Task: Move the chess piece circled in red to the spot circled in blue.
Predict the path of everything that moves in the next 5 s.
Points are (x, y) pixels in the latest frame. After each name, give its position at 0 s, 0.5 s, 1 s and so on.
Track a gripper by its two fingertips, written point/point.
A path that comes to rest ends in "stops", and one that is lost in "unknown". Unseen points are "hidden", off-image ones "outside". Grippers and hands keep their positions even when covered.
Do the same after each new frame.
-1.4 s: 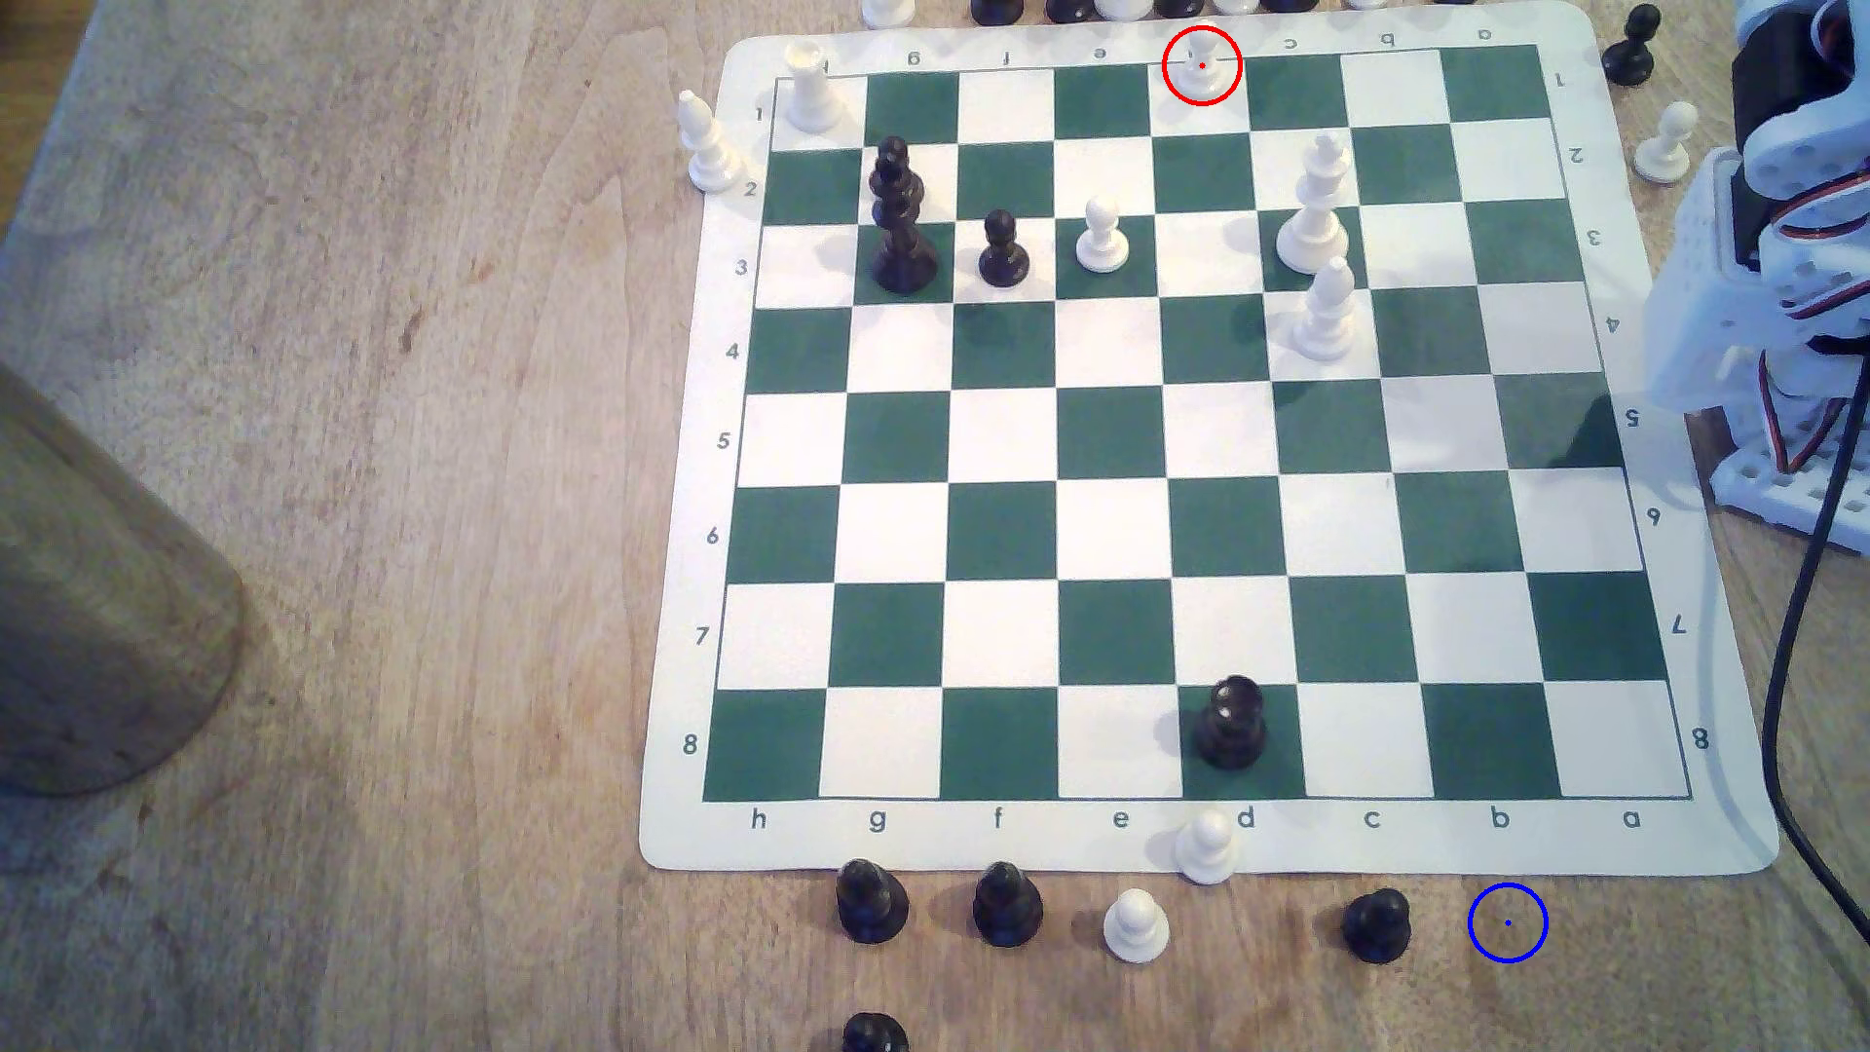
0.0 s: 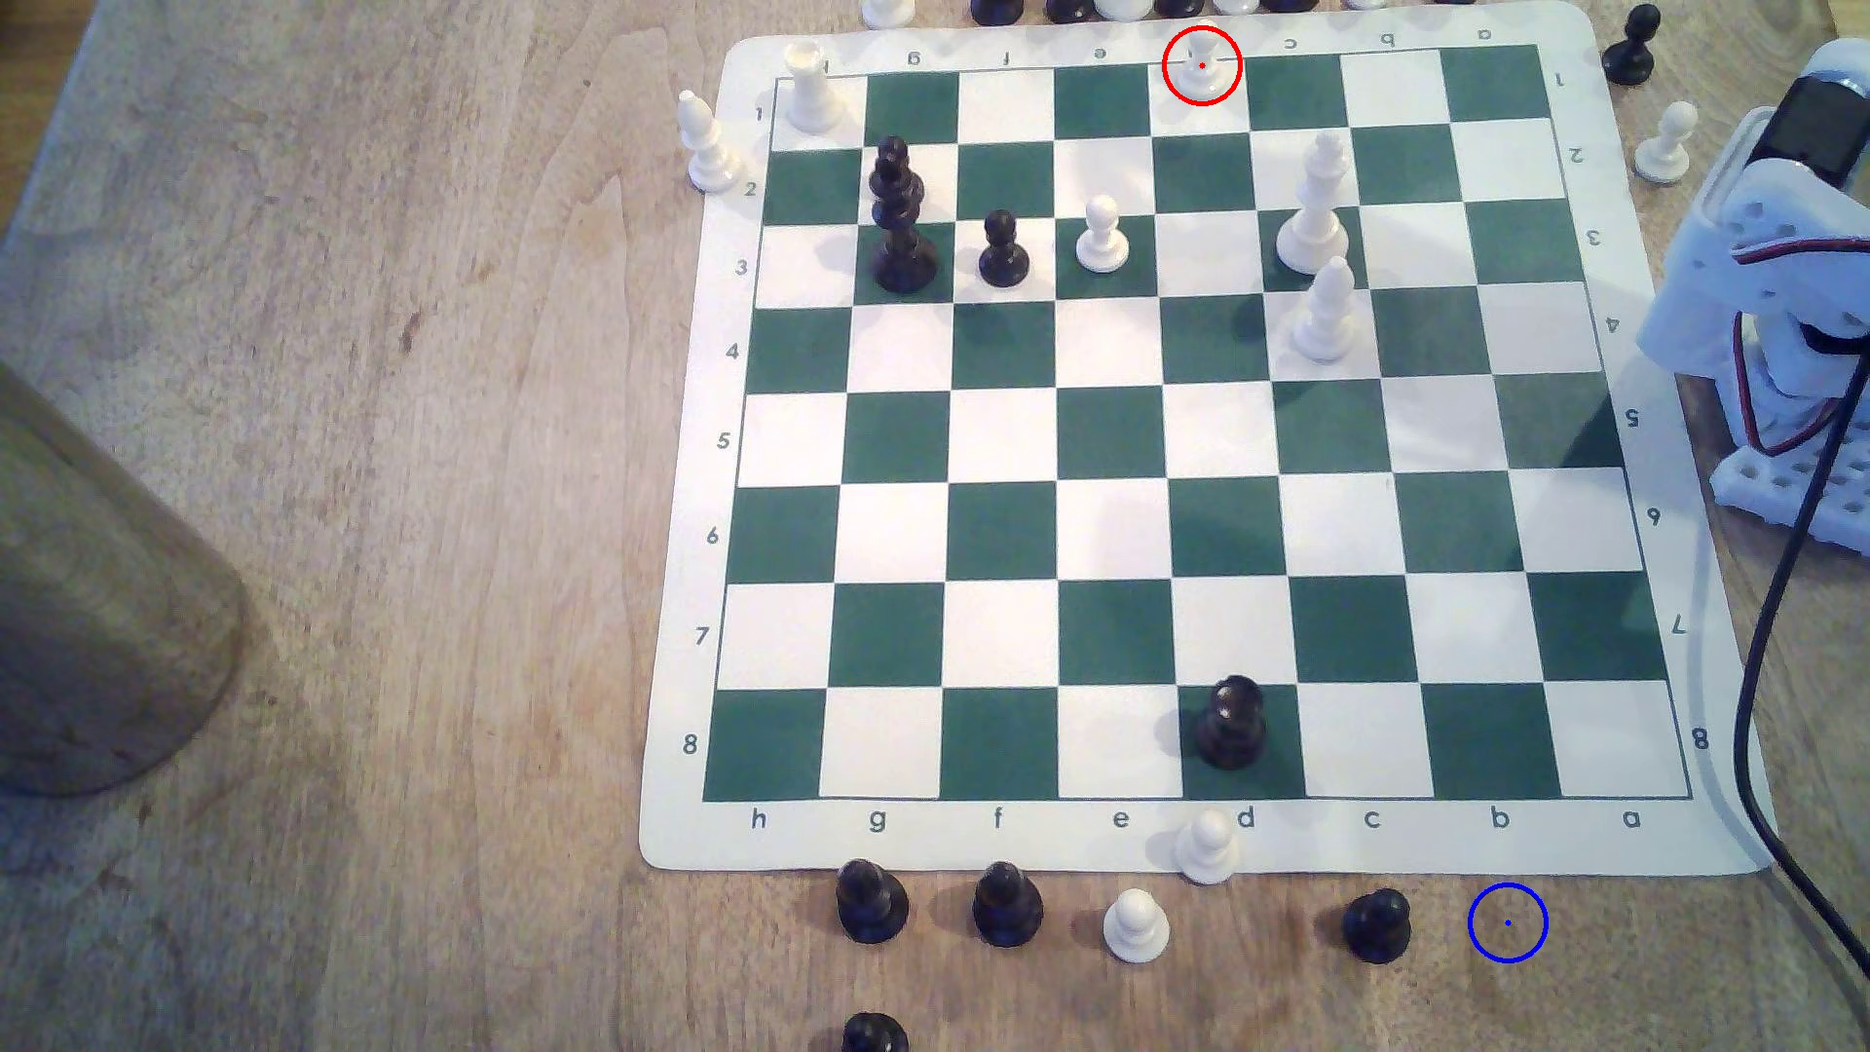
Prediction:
white pawn: (1201, 64) (1201, 64) (1201, 64) (1201, 64) hidden hidden (1201, 64) (1201, 64) (1199, 53) (1238, 157) (1366, 460)
gripper: outside outside (1263, 20)/outside (1214, 58)/(1249, 31) (1206, 86)/(1239, 62) (1171, 56)/(1201, 35) (1159, 55)/(1187, 35) (1170, 74)/(1193, 57) (1171, 73)/(1183, 64) (1183, 110)/(1192, 98) (1399, 467)/(1393, 448)

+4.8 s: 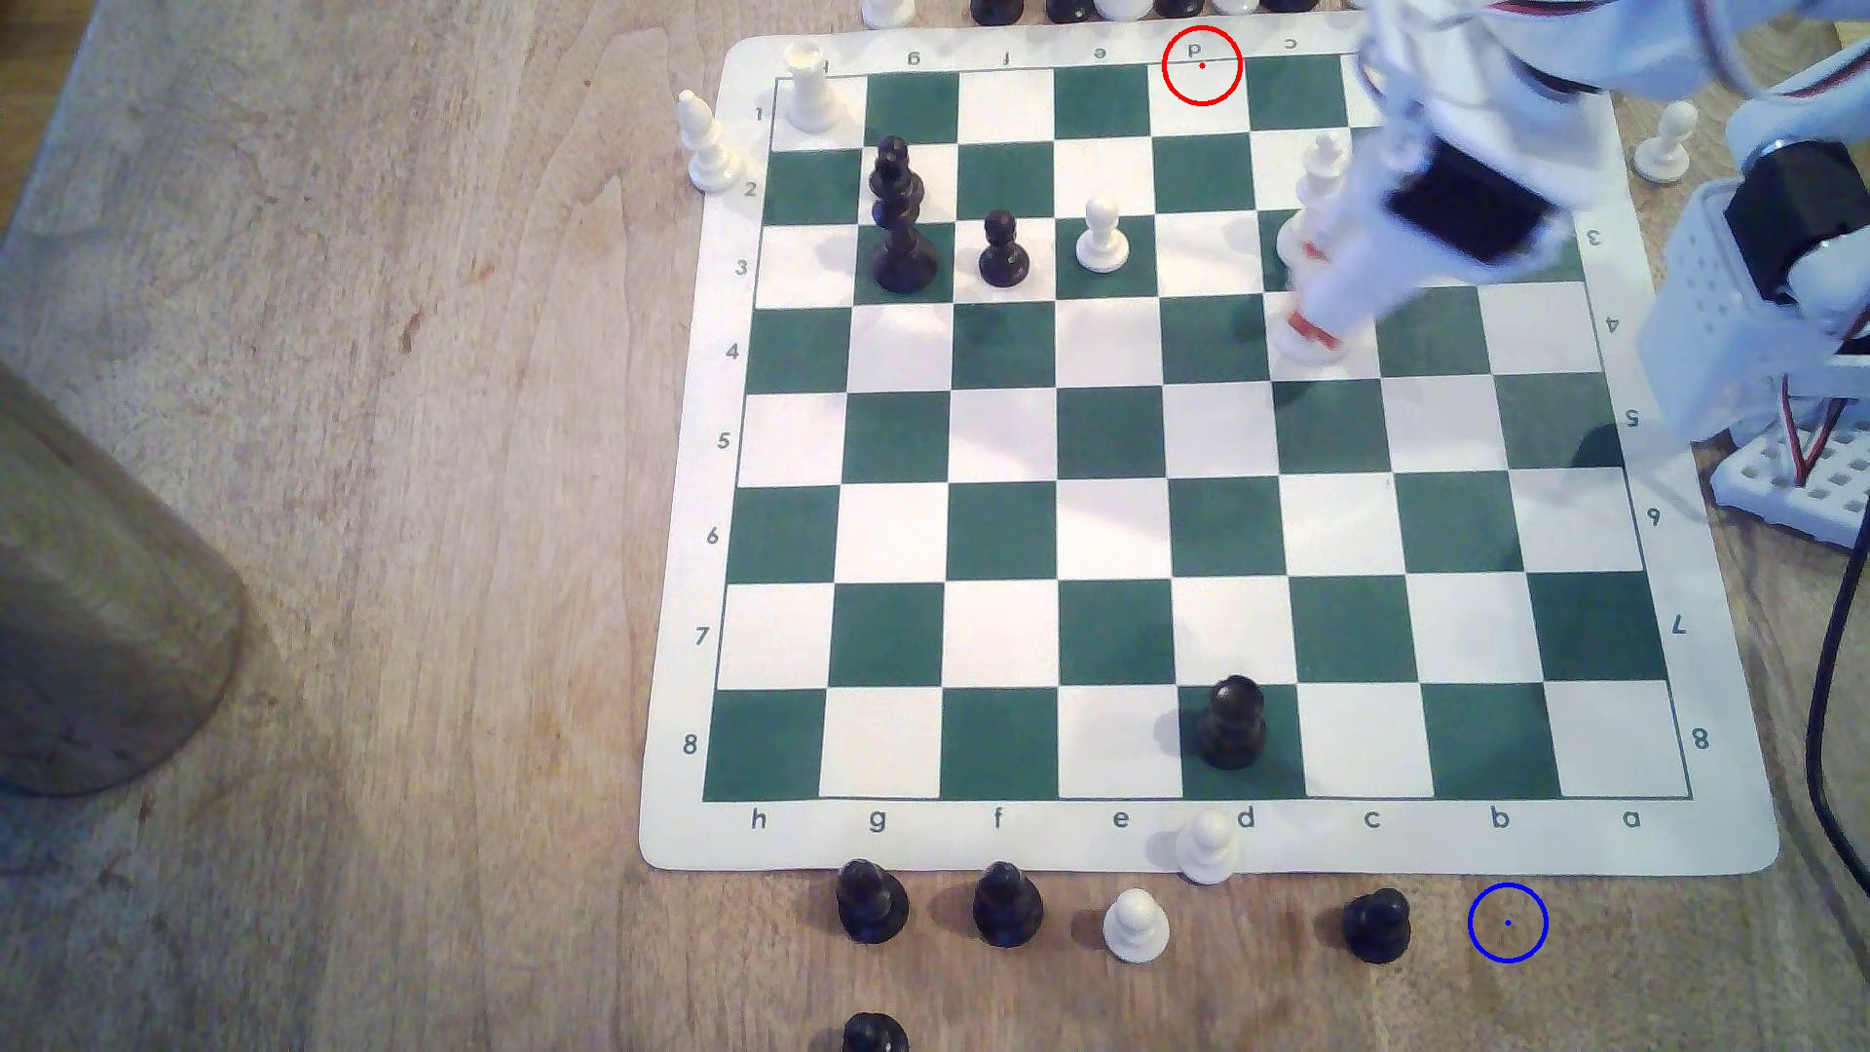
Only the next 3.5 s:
white pawn: (1303, 339) (1461, 643) (1575, 895) (1519, 941) (1511, 926) stops
gripper: (1292, 338)/(1293, 321) (1563, 650)/(1547, 631) (1594, 935)/(1572, 917) (1532, 963)/(1513, 946) (1530, 932)/(1512, 916) (1515, 940)/(1497, 923) (1550, 868)/(1492, 817) (1577, 742)/(1538, 706)

